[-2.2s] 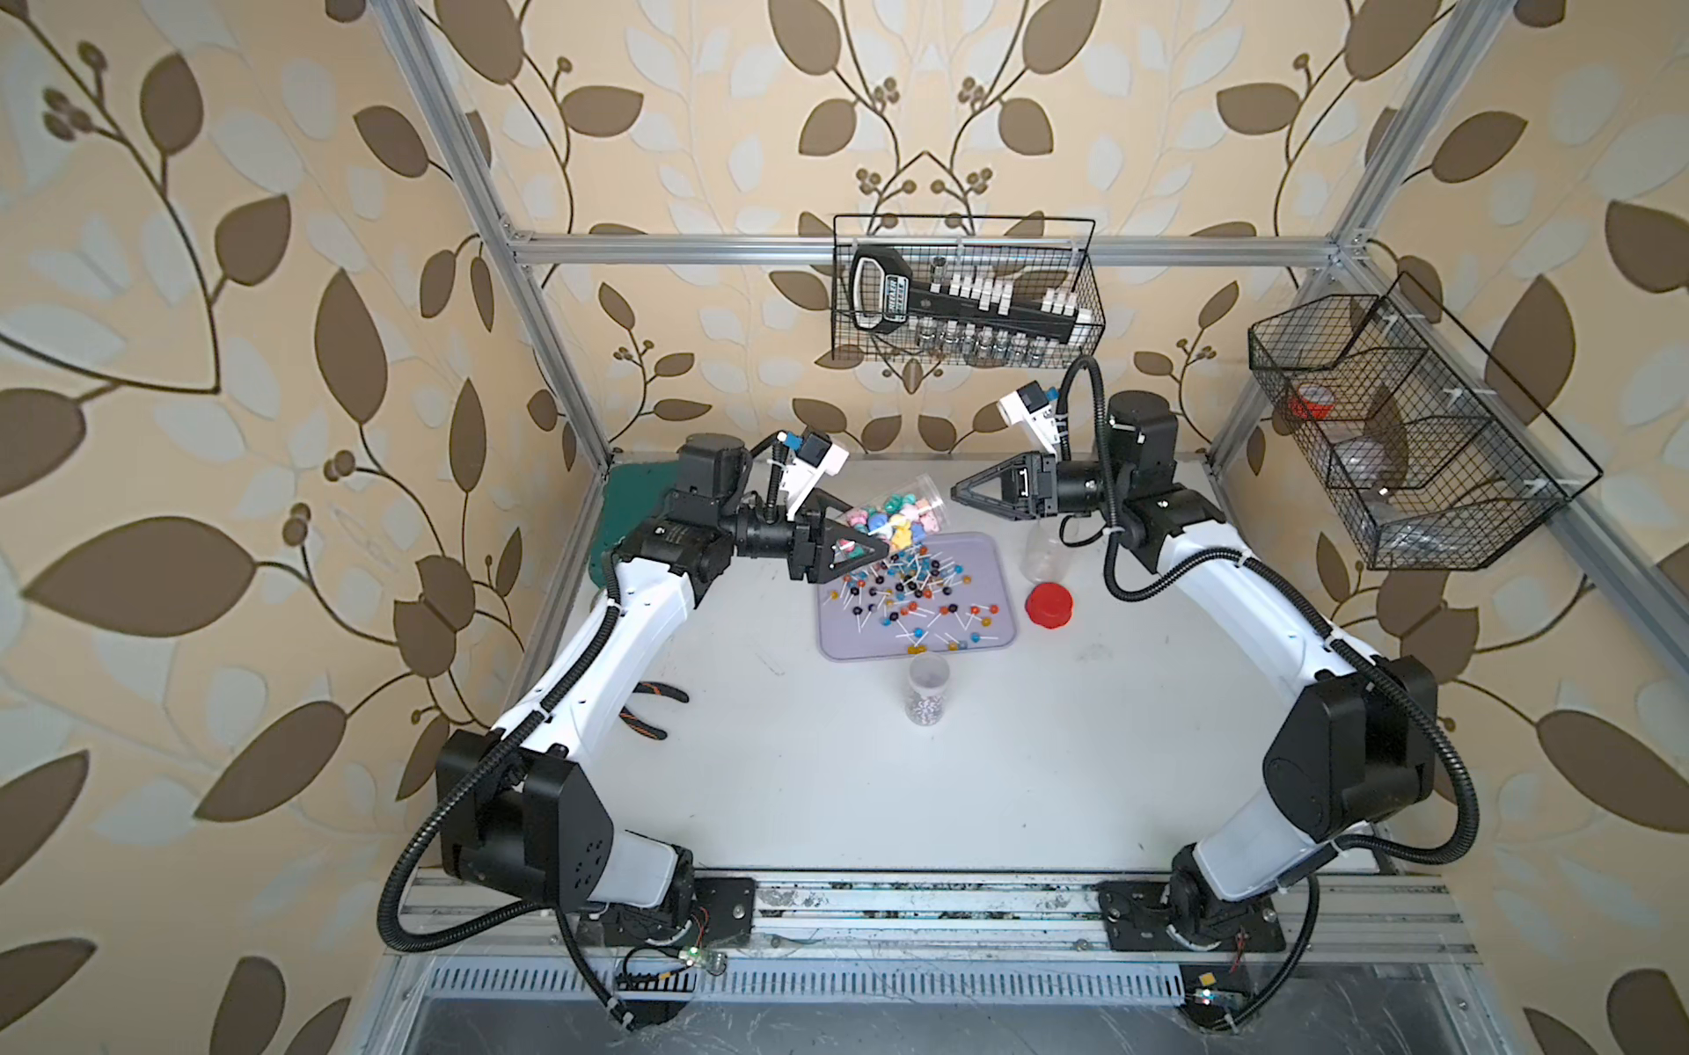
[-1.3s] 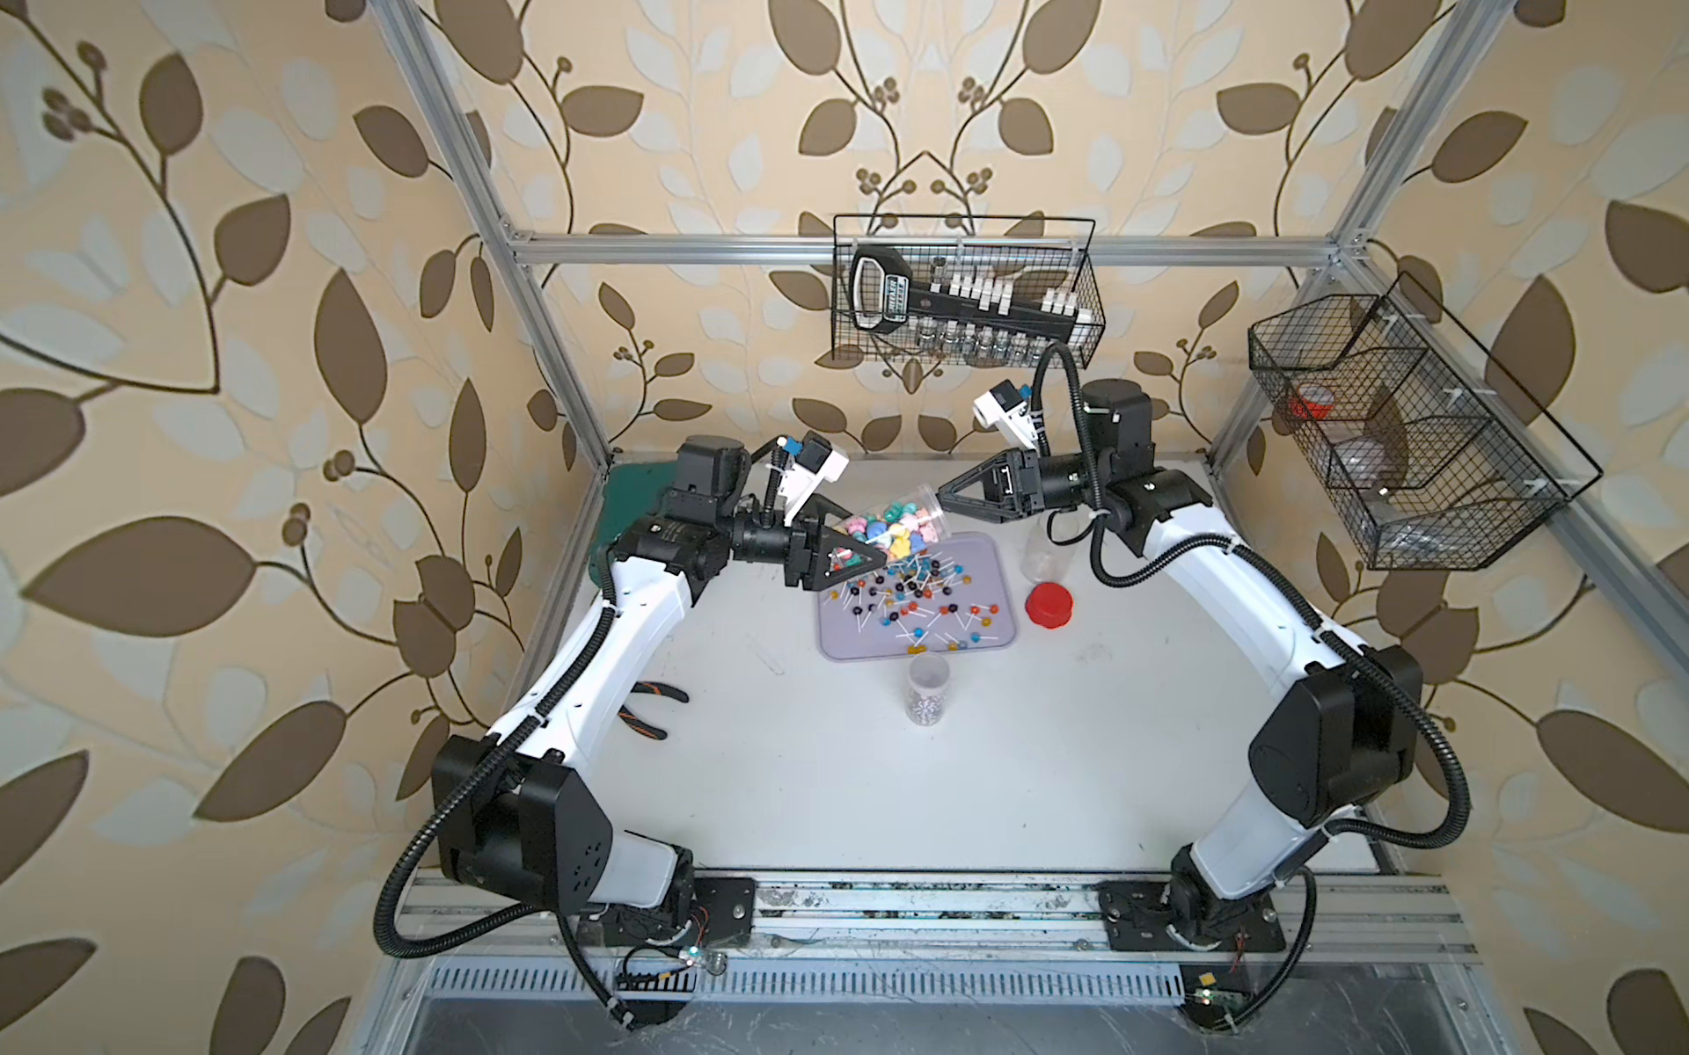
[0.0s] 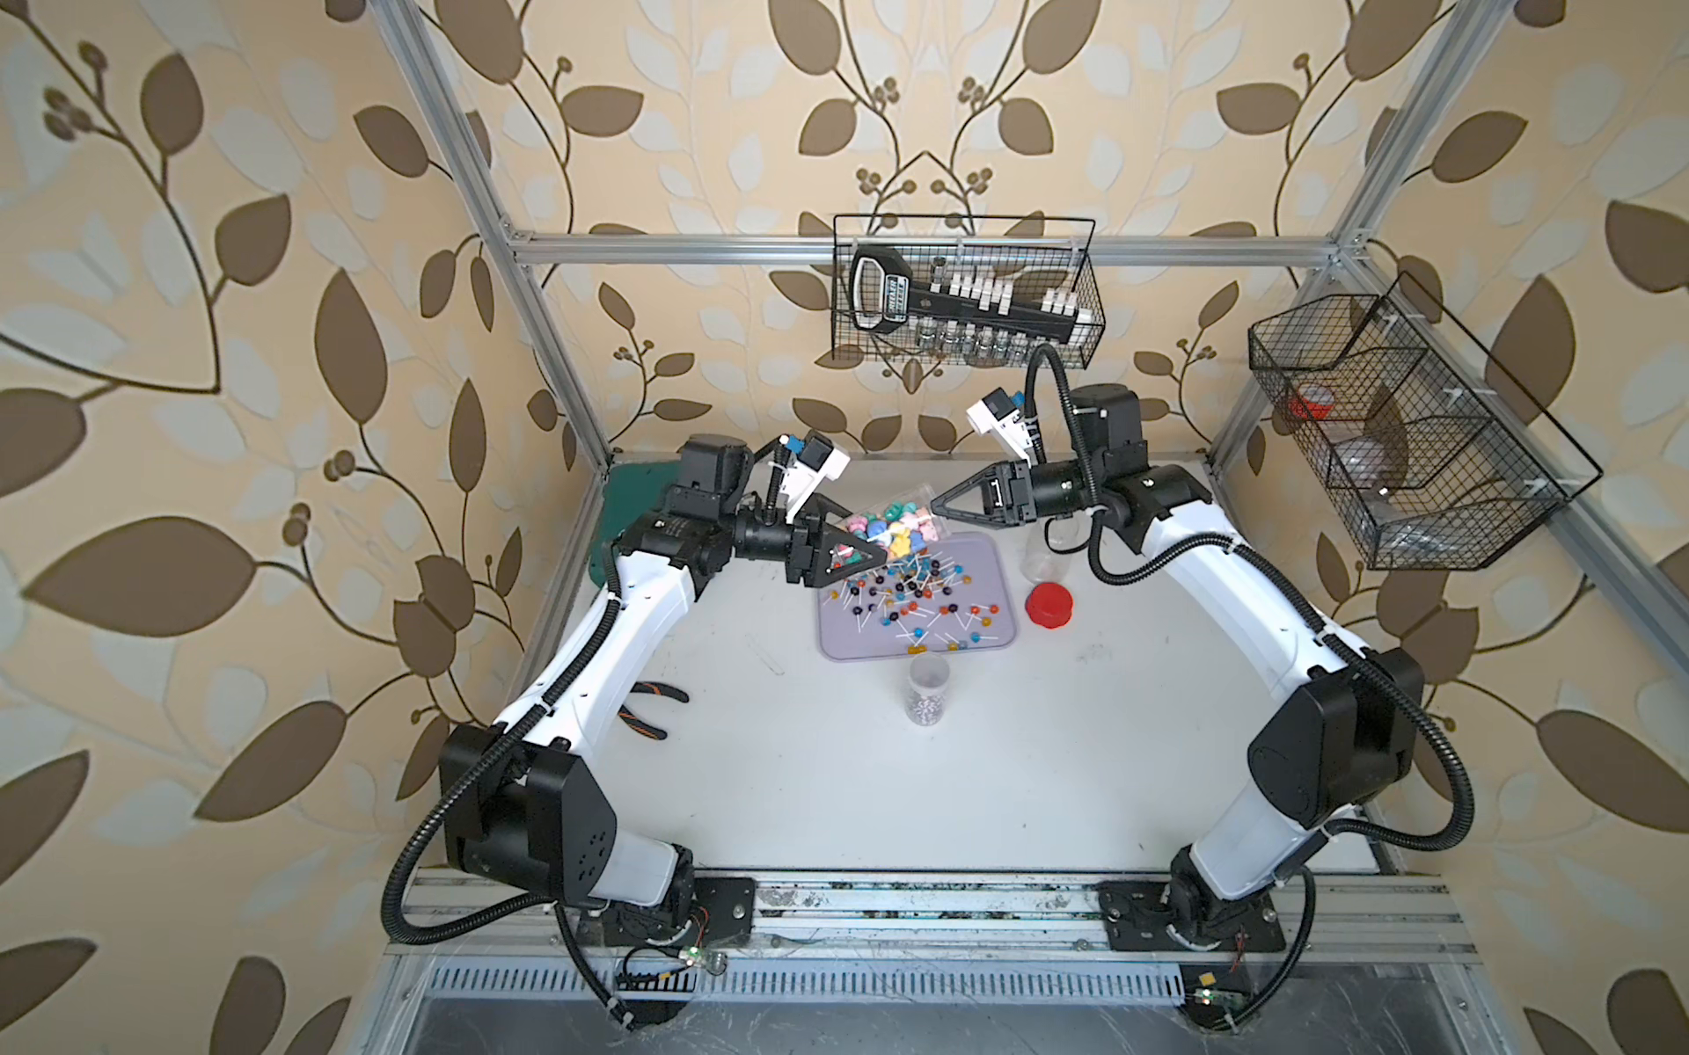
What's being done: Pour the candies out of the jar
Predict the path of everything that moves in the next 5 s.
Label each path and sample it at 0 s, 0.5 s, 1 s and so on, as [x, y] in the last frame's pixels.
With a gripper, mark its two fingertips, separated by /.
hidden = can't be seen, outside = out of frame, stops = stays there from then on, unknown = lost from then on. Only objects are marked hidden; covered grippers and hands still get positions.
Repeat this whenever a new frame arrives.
clear plastic jar: [887, 530] [887, 527] [887, 525] [891, 525] [889, 531] [885, 540] [882, 548] [880, 555] [879, 562] [887, 569] [895, 579]
clear round lid: [934, 512] [934, 509] [934, 504] [941, 508] [939, 517] [930, 523] [920, 525] [915, 530] [911, 536] [915, 544] [922, 558]
colorful candies: [887, 530] [887, 530] [887, 527] [889, 527] [888, 534] [884, 543] [879, 550] [878, 558] [877, 565] [884, 571] [892, 582]
robot's left gripper: [877, 532]/[886, 555] [877, 530]/[886, 553] [880, 525]/[888, 548] [883, 519]/[888, 540] [879, 530]/[885, 550] [876, 541]/[883, 561] [875, 556]/[883, 575] [878, 567]/[886, 585] [879, 572]/[886, 588] [877, 572]/[889, 592] [870, 585]/[890, 622]
robot's right gripper: [933, 507]/[932, 509] [932, 505]/[932, 506] [937, 508]/[934, 501] [944, 521]/[938, 503] [940, 523]/[934, 509] [932, 525]/[928, 517] [922, 521]/[921, 516] [917, 523]/[916, 518] [913, 524]/[914, 518] [916, 516]/[921, 512] [959, 499]/[972, 514]

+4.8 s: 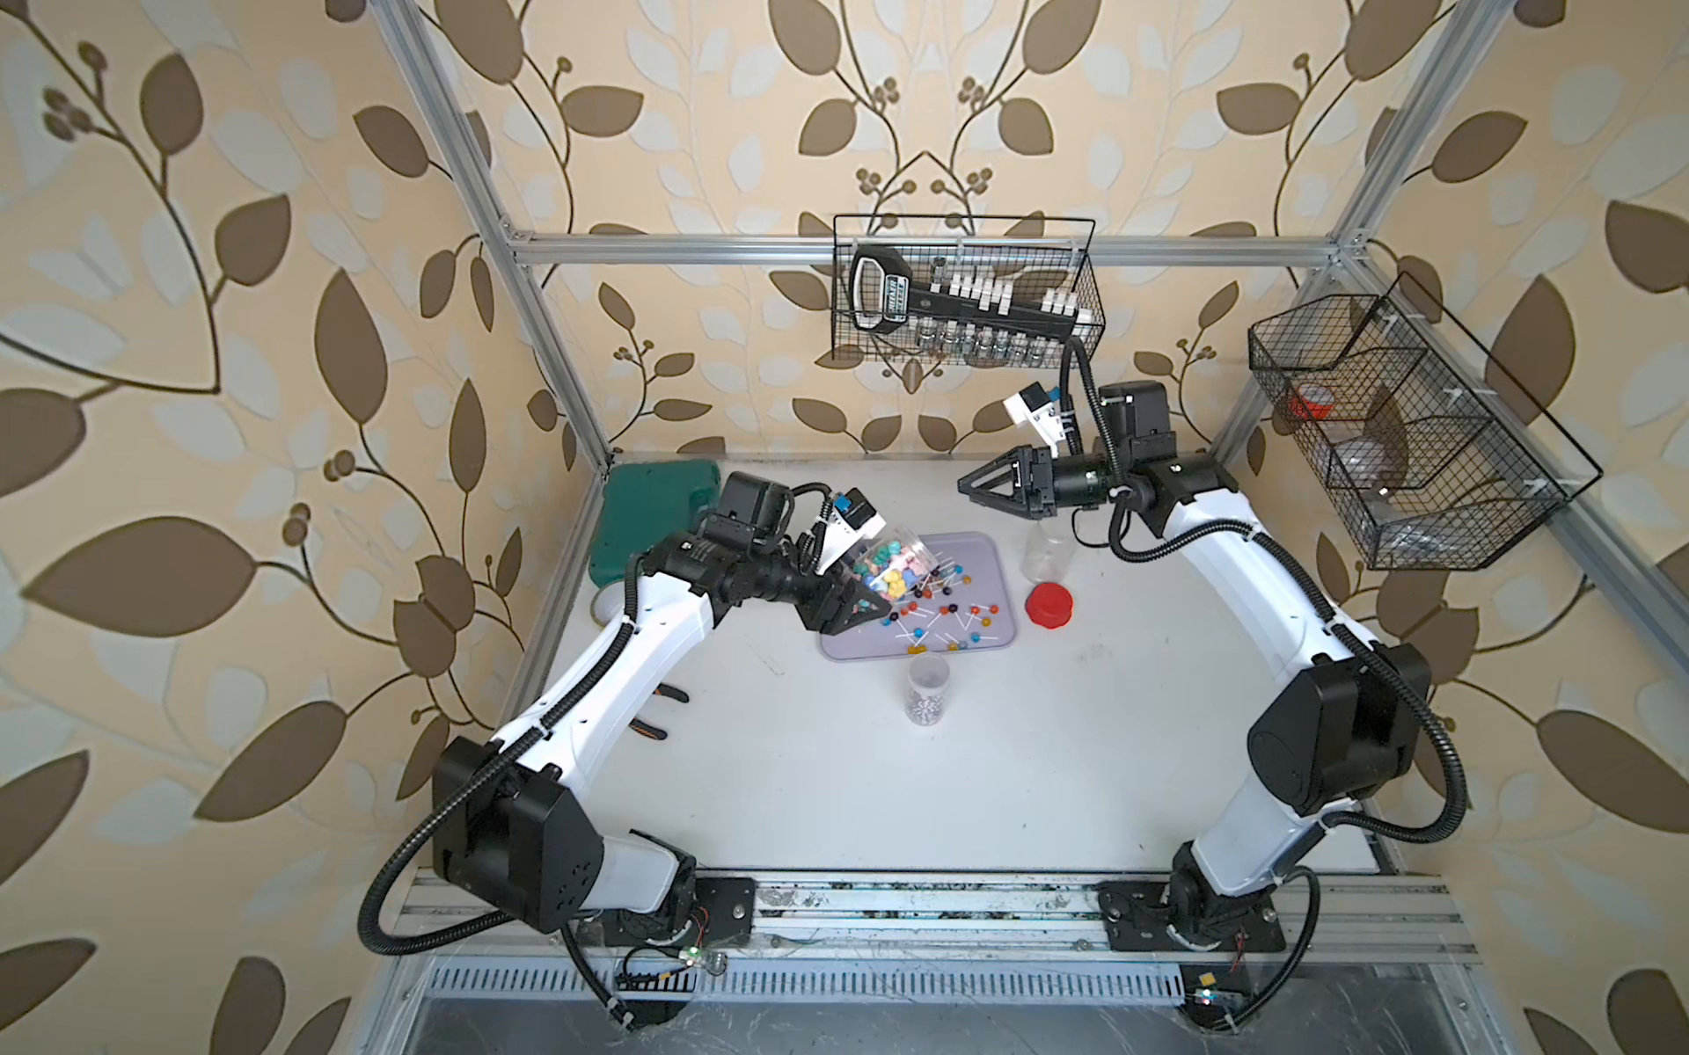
robot's right gripper: [959, 485]/[970, 496] [935, 540]/[951, 556] [926, 555]/[940, 566] [914, 559]/[929, 572] [915, 554]/[928, 564] stops

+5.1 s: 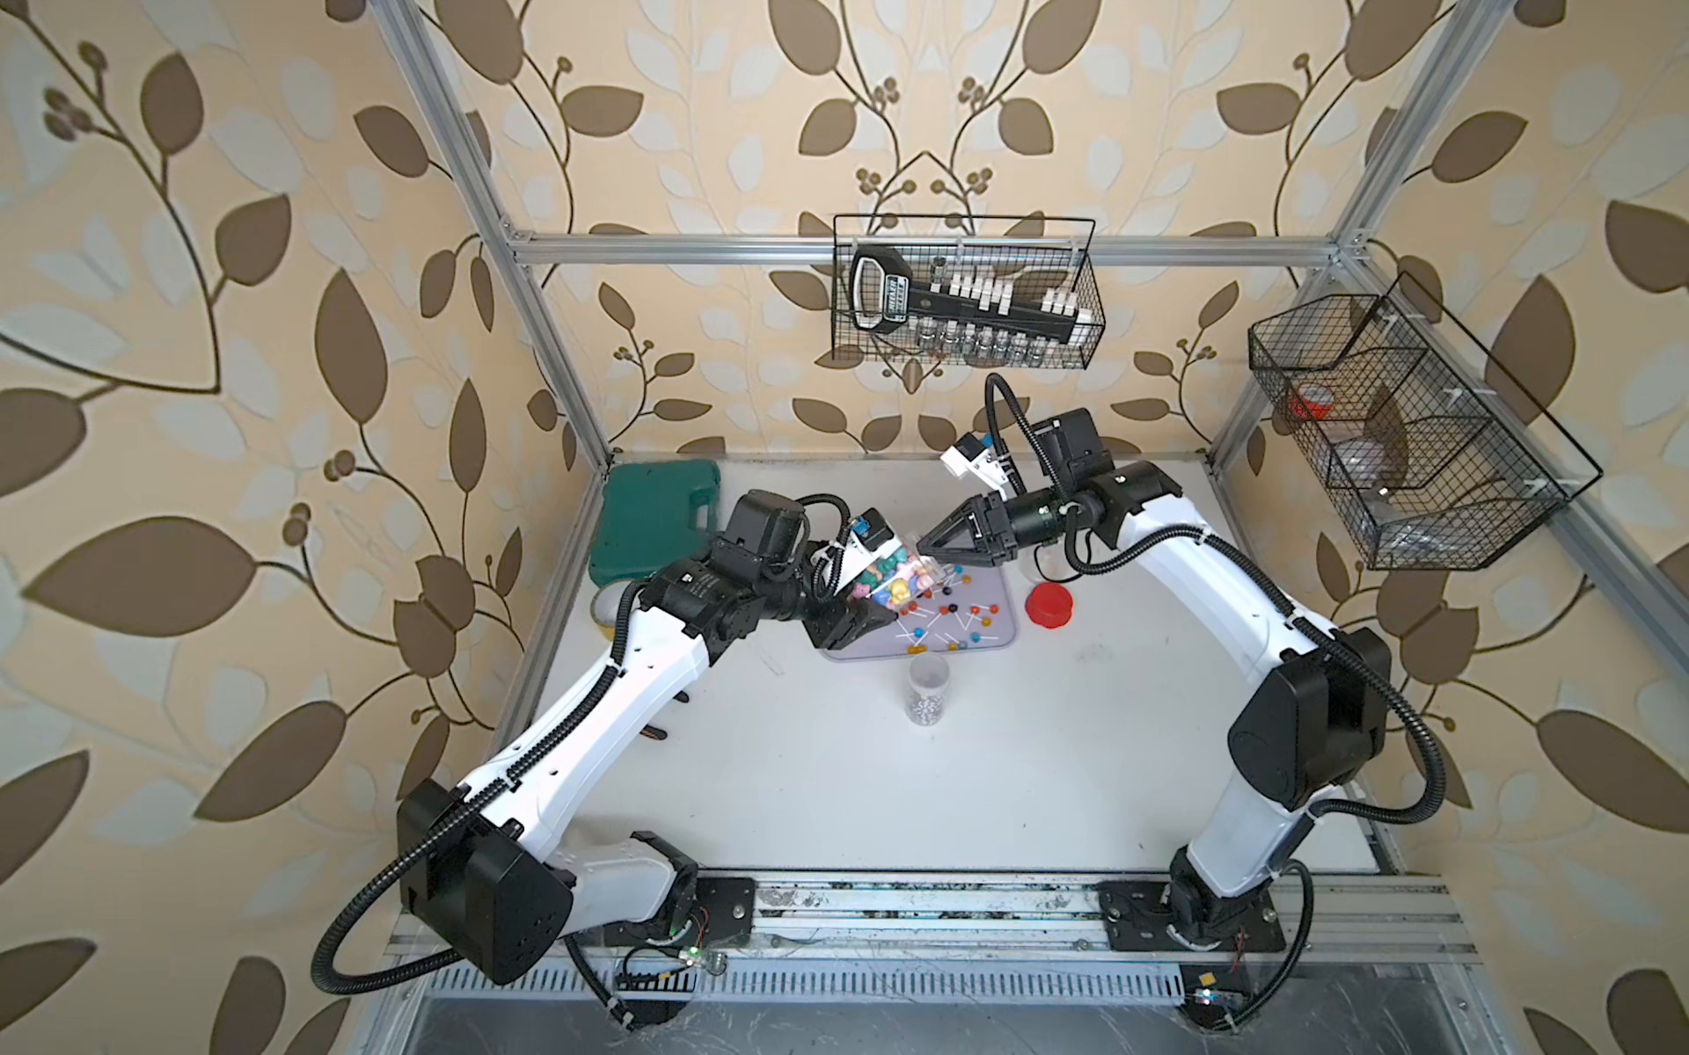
robot's right gripper: [920, 548]/[926, 556] [922, 554]/[925, 554] [935, 571]/[929, 559] [935, 567]/[929, 549] [966, 490]/[980, 507] [932, 531]/[951, 551] [924, 532]/[942, 549] [916, 534]/[931, 549] [920, 542]/[933, 551] [925, 547]/[935, 548] [934, 568]/[933, 558]

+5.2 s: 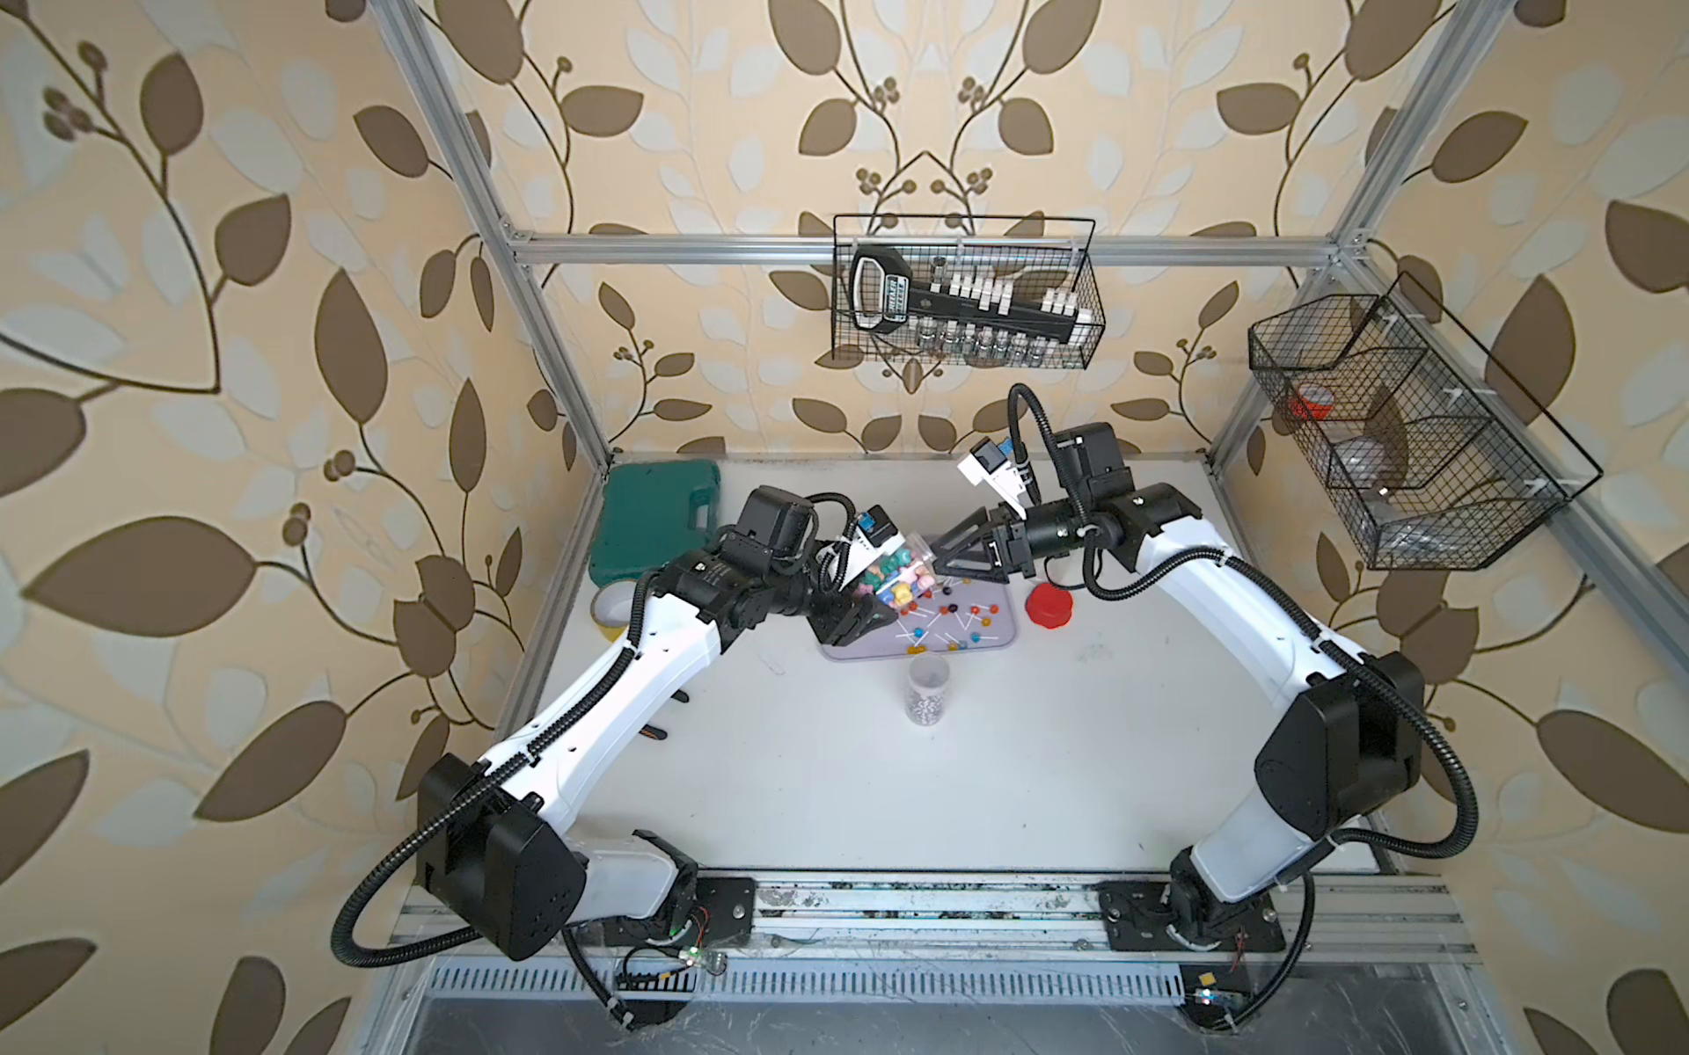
clear round lid: [926, 554] [934, 541] [934, 543] [934, 543] [934, 543] [934, 543] [934, 546] [943, 546] [965, 526] [999, 547] [1044, 649]
robot's right gripper: [934, 566]/[932, 553] [933, 523]/[942, 526] [925, 537]/[934, 544] [926, 532]/[936, 537] [923, 537]/[932, 540] [923, 538]/[934, 540] [924, 537]/[934, 537] [942, 556]/[941, 546] [966, 538]/[961, 524] [991, 520]/[1004, 515] [1038, 646]/[1078, 649]

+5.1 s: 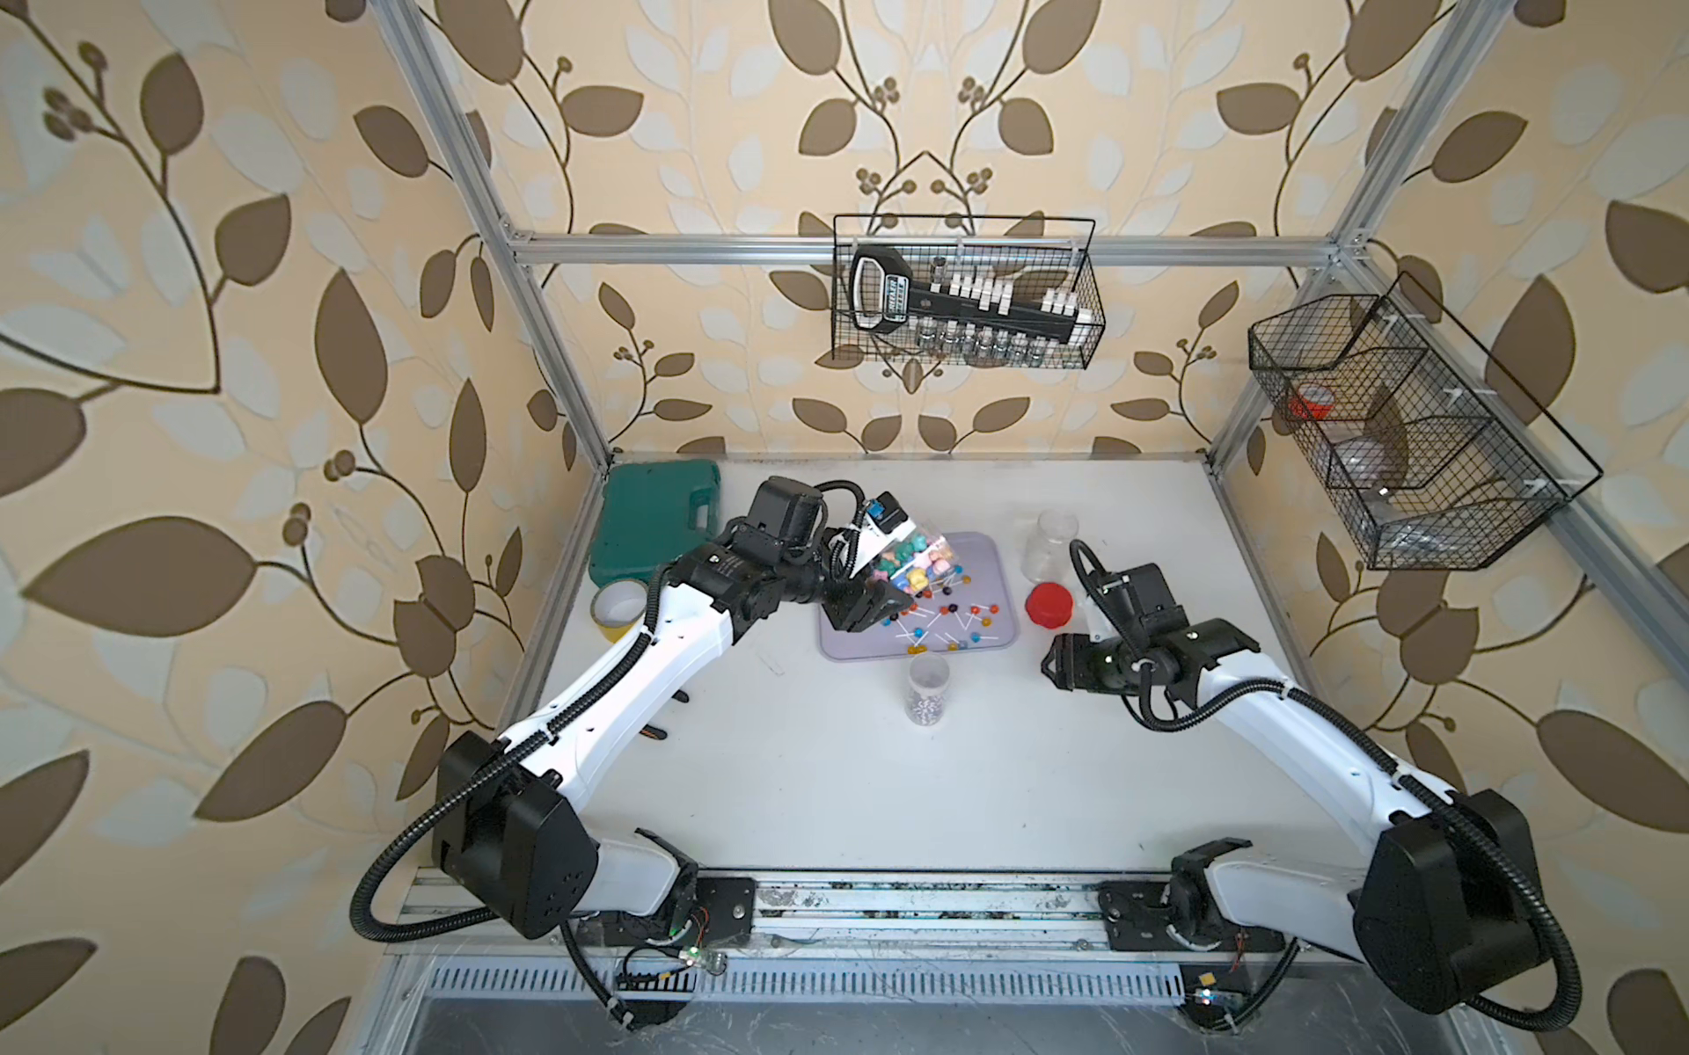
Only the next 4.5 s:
clear plastic jar: [908, 564] [906, 575] [907, 583] [900, 591] [889, 589] [885, 582] [878, 580] [855, 562] [879, 575] [881, 575]
colorful candies: [908, 567] [906, 577] [909, 585] [908, 593] [914, 600] [924, 608] stops
robot's left gripper: [886, 565]/[908, 600] [883, 578]/[905, 610] [882, 598]/[904, 627] [870, 594]/[893, 621] [852, 589]/[875, 618] [836, 581]/[858, 614] [834, 577]/[856, 610] [828, 578]/[855, 609] [859, 579]/[879, 614] [867, 577]/[885, 610]
robot's right gripper: [1045, 668]/[1087, 672] [1054, 679]/[1098, 686] [1047, 677]/[1103, 684] [1053, 654]/[1109, 665] [1045, 648]/[1097, 659] [1042, 646]/[1093, 657] [1038, 646]/[1089, 656] [1015, 553]/[1039, 549] [933, 526]/[939, 515] [919, 552]/[922, 545]

